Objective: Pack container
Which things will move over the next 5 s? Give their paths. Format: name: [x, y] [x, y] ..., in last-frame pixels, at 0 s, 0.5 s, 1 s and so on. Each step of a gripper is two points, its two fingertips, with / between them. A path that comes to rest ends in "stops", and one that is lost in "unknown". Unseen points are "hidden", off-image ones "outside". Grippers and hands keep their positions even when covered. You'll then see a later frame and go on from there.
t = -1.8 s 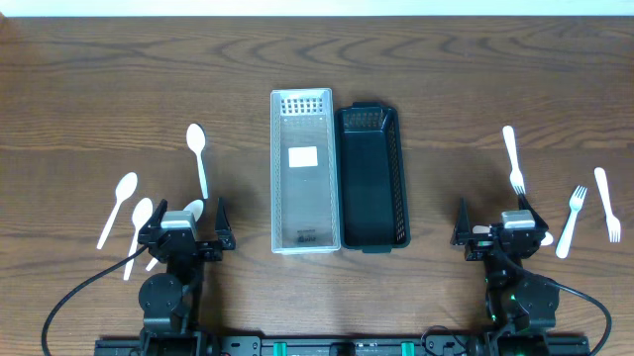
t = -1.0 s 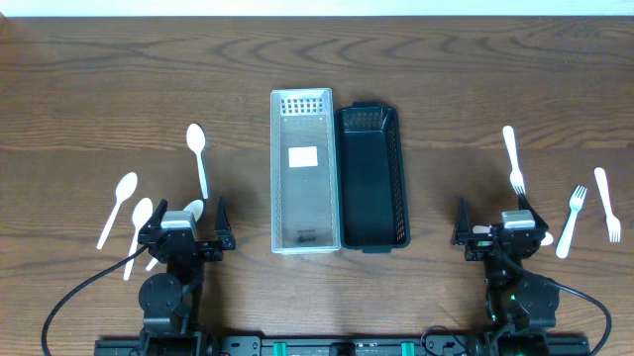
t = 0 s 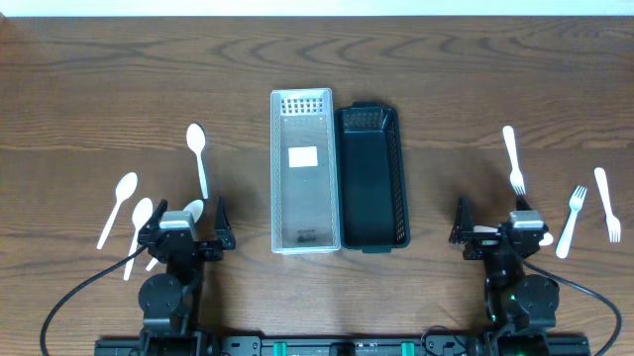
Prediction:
white plastic fork: [514, 161] [514, 161] [514, 161] [514, 161] [514, 161] [514, 161] [514, 161] [514, 161] [514, 161] [514, 160] [502, 152]
robot's left gripper: [166, 202]/[218, 198] [165, 184]/[218, 179] [172, 160]/[225, 150] [174, 170]/[226, 159] stops
robot's right gripper: [462, 197]/[515, 198] [468, 196]/[518, 201] [496, 153]/[553, 168] [509, 136]/[562, 140] [489, 152]/[535, 151] [492, 160]/[536, 163] [491, 159]/[535, 162] [493, 159]/[537, 162] [493, 160]/[533, 164] [511, 161]/[516, 162] [506, 162]/[507, 162]

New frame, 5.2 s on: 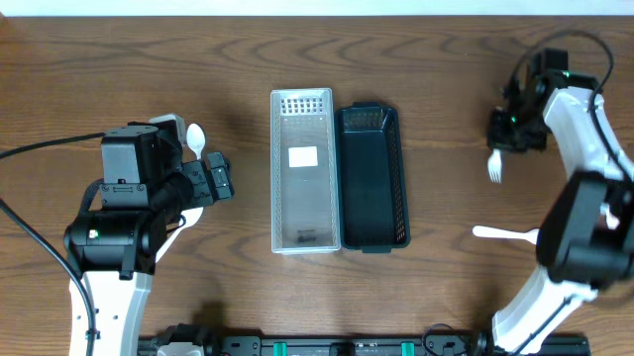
white plastic fork: [496, 147] [407, 130] [373, 183] [375, 193] [375, 199] stops
robot's right gripper: [494, 144]/[495, 144] [402, 132]/[403, 132] [371, 180]/[375, 180] [371, 168]/[381, 168] [519, 139]/[538, 172] [505, 186]/[519, 230] [508, 195]/[521, 238] [525, 206]/[537, 250] [532, 214]/[542, 252] [534, 219]/[542, 246] [536, 224]/[540, 241]

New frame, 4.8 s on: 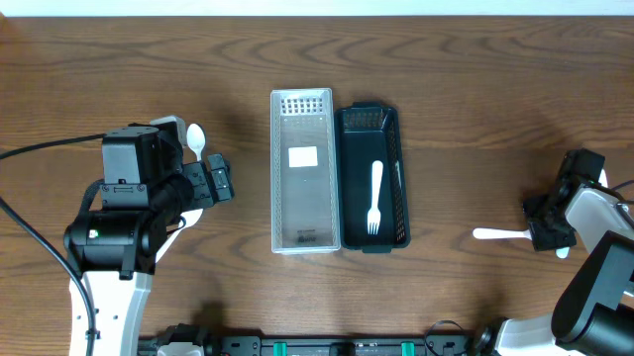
white spoon with wide handle: [514, 234] [514, 233] [508, 234] [443, 192] [386, 168] [365, 184] [357, 190] stops
robot's right gripper: [535, 222]/[541, 244] [536, 226]/[540, 239] [526, 223]/[531, 236] [462, 116]/[475, 123] [377, 142]/[391, 142] [358, 154]/[391, 149] [455, 104]/[505, 118] [557, 158]/[601, 190] [561, 189]/[601, 221] [545, 202]/[583, 230] [555, 208]/[571, 220]

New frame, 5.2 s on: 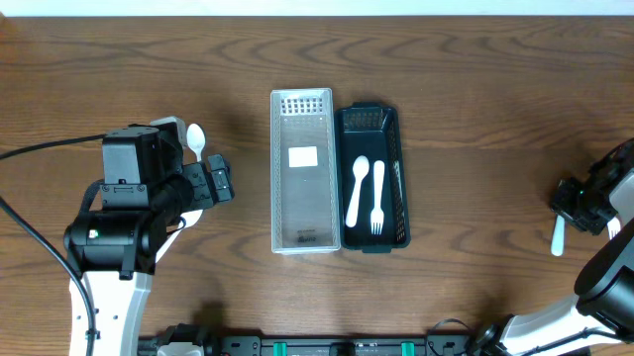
pale blue plastic fork: [561, 219] [557, 216] [520, 167] [416, 141] [377, 165] [373, 165] stops
robot's right gripper: [557, 210]/[566, 217] [558, 211]/[561, 213] [513, 150]/[516, 151] [396, 135]/[400, 135] [365, 160]/[379, 160] [410, 101]/[451, 104] [584, 137]/outside [597, 187]/outside [579, 206]/[625, 220] [601, 224]/outside [598, 227]/outside

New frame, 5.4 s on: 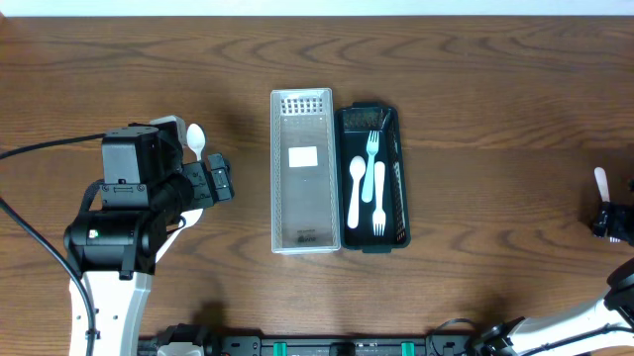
white plastic fork: [607, 206] [607, 206] [606, 206] [611, 205] [605, 189] [537, 174] [447, 160] [373, 150] [365, 160] [361, 166] [361, 166]
robot's left gripper: [175, 176]/[227, 165] [175, 176]/[227, 165] [175, 176]/[227, 165] [175, 176]/[227, 165] [175, 176]/[227, 165] [175, 176]/[227, 165] [175, 179]/[227, 168] [175, 181]/[227, 170] [176, 185]/[227, 173] [149, 157]/[206, 143] [168, 146]/[214, 133]
robot's right gripper: [596, 226]/outside [596, 225]/[631, 235] [603, 226]/[622, 232] [610, 227]/[617, 230] [605, 217]/[612, 220] [547, 135]/[554, 137] [399, 138]/[407, 137] [372, 183]/[380, 182] [351, 162]/[398, 155] [471, 107]/[524, 119] [469, 160]/[517, 176]

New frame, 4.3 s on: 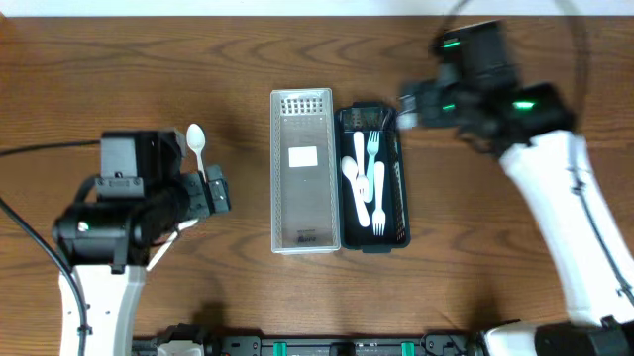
white spoon with thin handle: [199, 155] [199, 155] [199, 155] [199, 155] [199, 155] [198, 156] [196, 157] [231, 117] [272, 142] [312, 185] [312, 185]
robot's left gripper: [166, 192]/[220, 179] [158, 141]/[208, 126] [172, 162]/[214, 147] [173, 164]/[214, 150] [176, 168]/[216, 155] [192, 166]/[202, 163] [197, 164]/[198, 163] [222, 118]/[223, 117] [301, 162]/[302, 162] [276, 166]/[322, 174] [128, 140]/[185, 123]
robot's right gripper: [418, 96]/[472, 96] [471, 152]/[519, 168] [469, 161]/[517, 176] [470, 163]/[518, 178] [472, 166]/[520, 180] stops

